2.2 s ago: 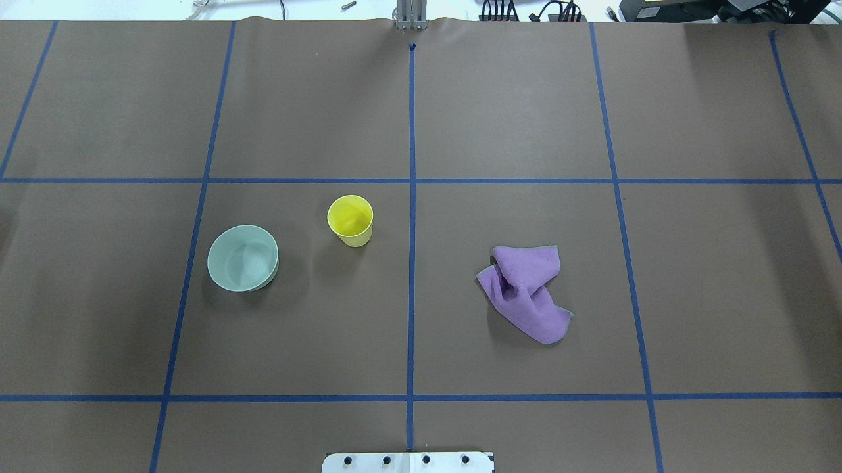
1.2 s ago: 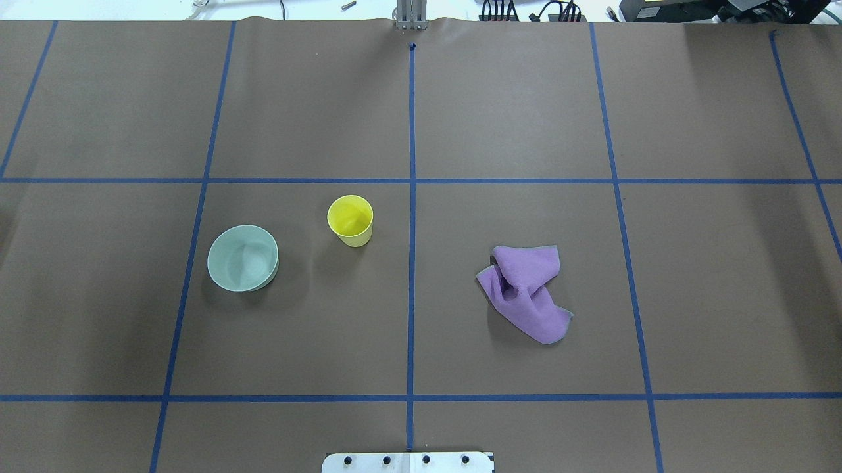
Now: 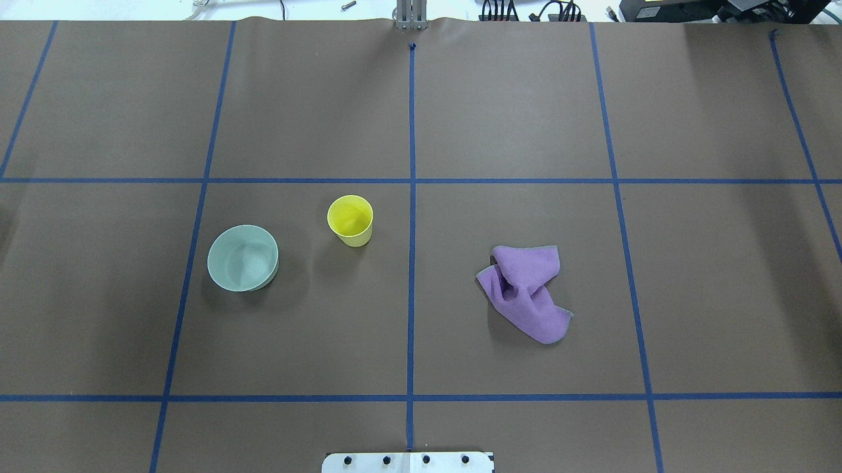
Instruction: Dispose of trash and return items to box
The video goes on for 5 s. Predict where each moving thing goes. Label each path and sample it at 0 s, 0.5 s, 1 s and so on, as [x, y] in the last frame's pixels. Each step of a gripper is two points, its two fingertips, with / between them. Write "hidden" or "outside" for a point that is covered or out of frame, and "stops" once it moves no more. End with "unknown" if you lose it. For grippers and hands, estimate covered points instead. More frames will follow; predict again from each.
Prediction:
pale green bowl: [243, 258] [243, 258] [243, 258] [243, 258] [243, 258] [243, 258] [245, 256] [244, 245] [191, 193] [92, 155] [5, 141]
robot's left gripper: outside outside outside/[26, 142] [119, 211]/[172, 203] [179, 242]/[227, 232] [191, 259]/[238, 250] [206, 263]/[234, 258] [223, 261]/[225, 261] [187, 222]/[188, 221] [72, 162]/[73, 162] outside
robot's right gripper: outside outside outside outside outside outside outside outside outside [718, 155]/[770, 159] [597, 184]/[650, 181]

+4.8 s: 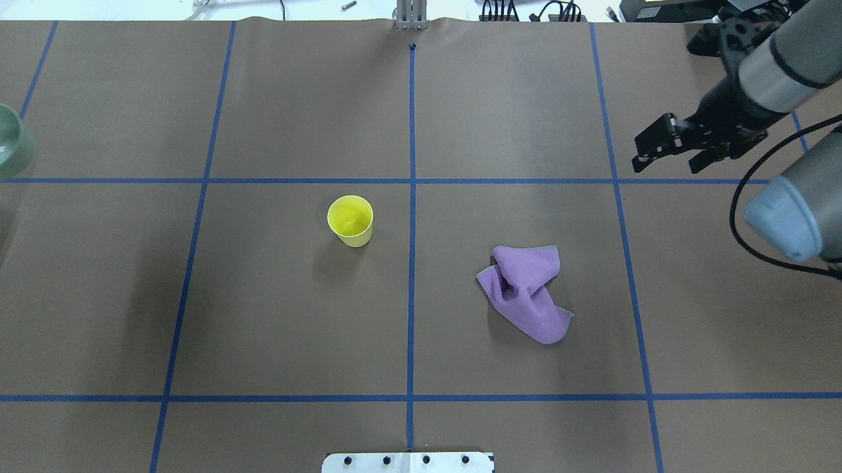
purple cloth: [526, 290] [526, 290] [526, 290] [526, 290] [525, 294] [523, 289] [524, 280] [536, 259] [565, 227] [651, 207] [753, 190]
robot's right gripper: [637, 169]/[689, 169] [549, 217]/[599, 213] [511, 262]/[559, 258] [492, 275]/[539, 272] [502, 282]/[527, 281] [521, 283]/[523, 282] [534, 259]/[536, 259] [550, 235]/[552, 235] [580, 202]/[581, 202] [668, 146]/[670, 146] [805, 143]/[806, 143]

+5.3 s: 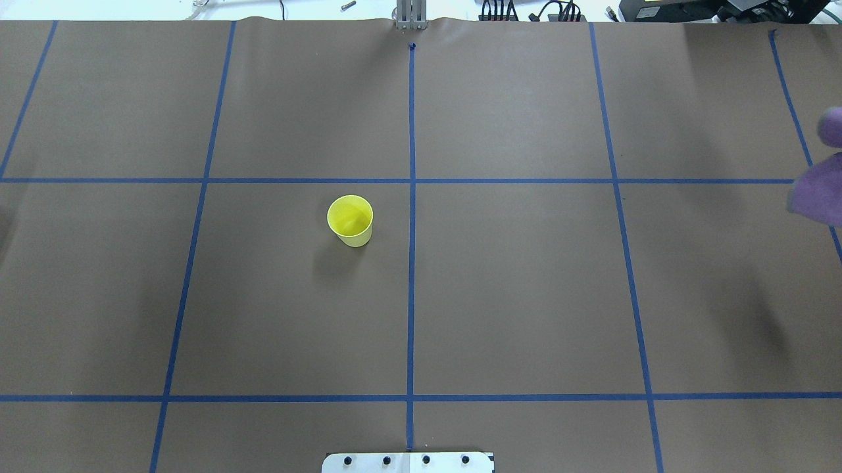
yellow cup: [350, 221] [350, 221] [350, 221] [350, 221] [350, 221] [350, 221] [351, 218] [353, 213] [352, 204] [251, 136] [99, 85]
robot's left gripper: outside [73, 135]/[121, 111] [199, 179]/[245, 155] [227, 194]/[273, 170] [281, 222]/[326, 200] [298, 237]/[340, 218] [316, 241]/[344, 228] [338, 233]/[340, 232] [336, 217]/[337, 217] [240, 146]/[242, 145] [49, 97]/[50, 97]
robot's right gripper: outside outside outside outside outside outside outside outside outside [816, 178]/outside [831, 194]/outside

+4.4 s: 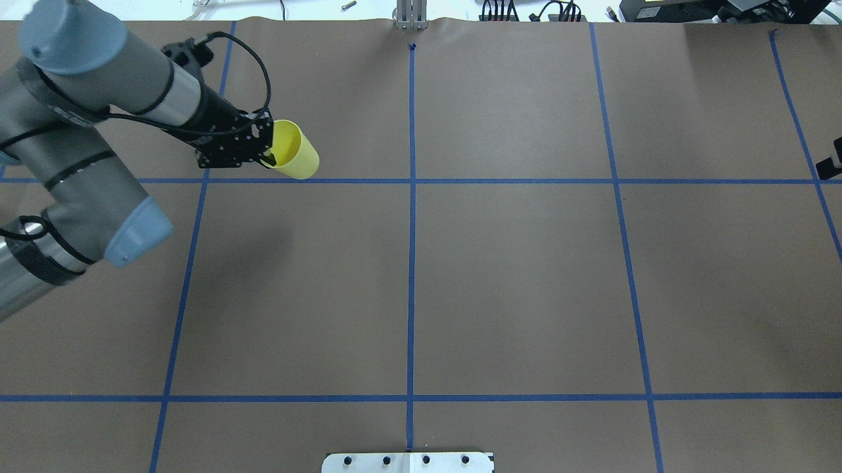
yellow cup: [289, 148] [116, 91] hidden hidden hidden hidden hidden hidden hidden hidden hidden
robot's left gripper: [270, 163]/[271, 162] [97, 98]/[99, 98] outside outside outside outside outside outside outside outside outside
robot's right gripper: [821, 174]/outside [824, 189]/outside outside outside outside outside outside outside outside outside outside

